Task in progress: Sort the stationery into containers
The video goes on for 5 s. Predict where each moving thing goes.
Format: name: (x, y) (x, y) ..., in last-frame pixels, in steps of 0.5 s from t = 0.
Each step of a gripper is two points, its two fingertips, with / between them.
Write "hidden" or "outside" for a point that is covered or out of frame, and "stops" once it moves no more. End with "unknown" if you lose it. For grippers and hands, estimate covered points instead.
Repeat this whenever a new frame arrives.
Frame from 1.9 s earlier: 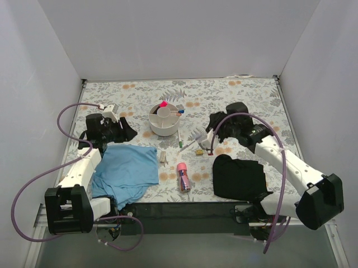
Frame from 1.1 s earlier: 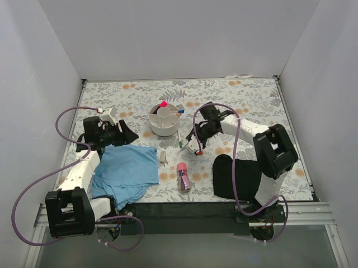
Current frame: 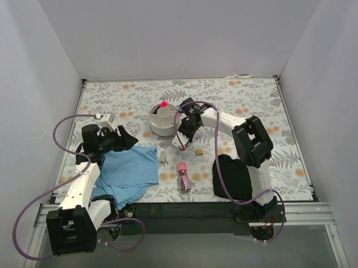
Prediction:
green-capped white marker: hidden hidden hidden hidden (180, 106) (177, 87) (171, 84) (170, 91) (169, 99) (173, 104) (172, 104)
robot's left gripper: (129, 140)/(137, 139) (128, 139)/(137, 139) (126, 138)/(134, 137) (127, 137)/(135, 136) (127, 126)/(135, 124) (125, 114)/(135, 113) (124, 113)/(134, 113) (126, 108)/(136, 107) (126, 110)/(137, 109) (127, 109)/(137, 108) (133, 116)/(143, 116)
robot's right gripper: (181, 136)/(178, 134) (181, 138)/(178, 137) (182, 138)/(181, 138) (182, 137)/(181, 137) (181, 111)/(180, 109) (174, 91)/(174, 89) (170, 84)/(171, 82) (169, 92)/(170, 91) (168, 99)/(169, 98) (167, 108)/(173, 97) (190, 97)/(196, 79)

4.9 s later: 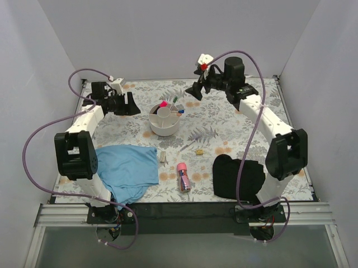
thin purple pen: (191, 143) (191, 143) (191, 143) (191, 143) (191, 143) (191, 143) (191, 143) (191, 143) (189, 137) (170, 103) (158, 103)
robot's left gripper: (130, 111)/(141, 112) (139, 121)/(149, 122) (138, 121)/(148, 122) (137, 118)/(146, 121) (184, 102)/(190, 113) (197, 133)/(202, 139) (192, 135)/(196, 141) (194, 137)/(196, 141) (196, 138)/(197, 140) (168, 89)/(170, 91) (157, 104)/(160, 105)
robot's right gripper: (185, 90)/(193, 74) (210, 151)/(208, 142) (203, 145)/(201, 138) (201, 139)/(198, 133) (213, 118)/(215, 113) (221, 120)/(225, 115) (223, 119)/(227, 114) (224, 118)/(228, 114) (227, 118)/(231, 114) (232, 110)/(237, 107) (227, 101)/(232, 98)

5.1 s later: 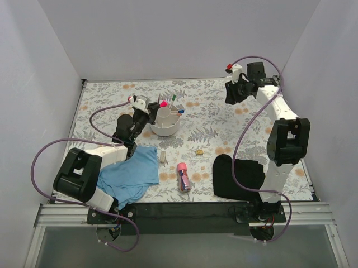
thin purple pen: (157, 104) (156, 101) (155, 117) (152, 117) stops
small yellow eraser: (199, 152) (199, 152) (199, 152) (199, 152) (199, 152) hidden hidden hidden (186, 115) hidden hidden
robot's left gripper: (157, 102)/(159, 104) (154, 98)/(157, 99) (149, 98)/(162, 102) (128, 86)/(145, 90) (131, 129)/(146, 133) (126, 122)/(142, 124) (124, 122)/(141, 123) (123, 120)/(139, 121) (118, 118)/(136, 119) (101, 121)/(118, 118) (102, 121)/(119, 117)
robot's right gripper: (226, 101)/(231, 98) (220, 109)/(224, 105) (220, 105)/(225, 102) (214, 109)/(219, 104) (204, 151)/(203, 142) (200, 159)/(198, 144) (198, 156)/(197, 145) (198, 152)/(198, 150) (184, 113)/(185, 111) (175, 118)/(175, 116) (170, 120)/(170, 118)

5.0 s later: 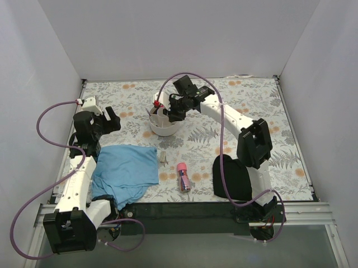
beige rectangular eraser: (163, 157) (163, 157) (163, 157) (163, 157) (163, 157) (163, 157) hidden hidden hidden hidden (177, 129)
robot's left gripper: (102, 121)/(119, 117) (103, 121)/(119, 117) (103, 121)/(119, 117) (134, 134)/(142, 136) (137, 142)/(146, 141) (104, 137)/(118, 131) (100, 138)/(114, 131) (99, 138)/(114, 131) (100, 138)/(115, 131) (101, 135)/(115, 128) (102, 131)/(116, 124)
robot's right gripper: (170, 120)/(170, 118) (170, 124)/(170, 119) (175, 128)/(175, 120) (185, 145)/(187, 136) (182, 147)/(182, 136) (165, 160)/(159, 148) (165, 164)/(157, 156) (165, 160)/(158, 155) (163, 156)/(162, 156) (175, 147)/(175, 147) (177, 126)/(177, 126)

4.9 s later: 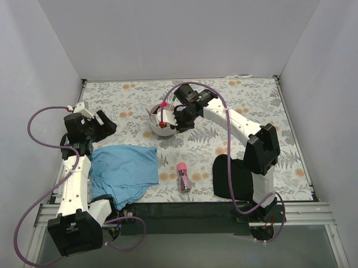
beige rectangular eraser: (178, 130) (172, 124) (169, 121) (166, 124) hidden hidden hidden hidden hidden hidden hidden
pink-capped stationery tube: (183, 178) (183, 178) (183, 178) (183, 178) (183, 178) (183, 178) (183, 178) (183, 178) (183, 178) (183, 178) (185, 170)
robot's left gripper: (101, 131)/(115, 124) (102, 131)/(116, 124) (102, 131)/(116, 124) (102, 130)/(116, 124) (103, 131)/(117, 124) (108, 132)/(122, 127) (111, 135)/(125, 130) stops
robot's right gripper: (179, 130)/(179, 130) (172, 119)/(172, 119) (172, 120)/(171, 116) (172, 122)/(171, 117) (176, 130)/(177, 119) (179, 153)/(191, 145) (178, 164)/(190, 161) (175, 172)/(190, 168) (173, 172)/(187, 168) (175, 172)/(185, 169) (178, 166)/(186, 163)

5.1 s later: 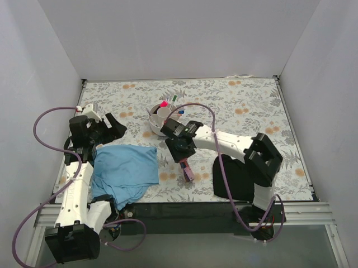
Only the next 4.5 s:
pink-capped stationery tube: (186, 168) (179, 144) hidden hidden hidden (162, 106) (162, 109) stops
robot's left gripper: (112, 132)/(126, 127) (111, 126)/(125, 121) (113, 126)/(126, 121) (114, 124)/(127, 119) (115, 122)/(128, 117) (116, 122)/(128, 117) (116, 122)/(128, 117) (116, 121)/(128, 117) (114, 118)/(128, 114) (103, 104)/(120, 101)
robot's right gripper: (177, 161)/(186, 157) (171, 138)/(178, 130) (155, 104)/(162, 96) (155, 92)/(162, 84) (150, 92)/(157, 85) (153, 98)/(159, 91) (155, 100)/(162, 93) (156, 104)/(163, 96) (162, 95)/(177, 85) (243, 100)/(262, 97)

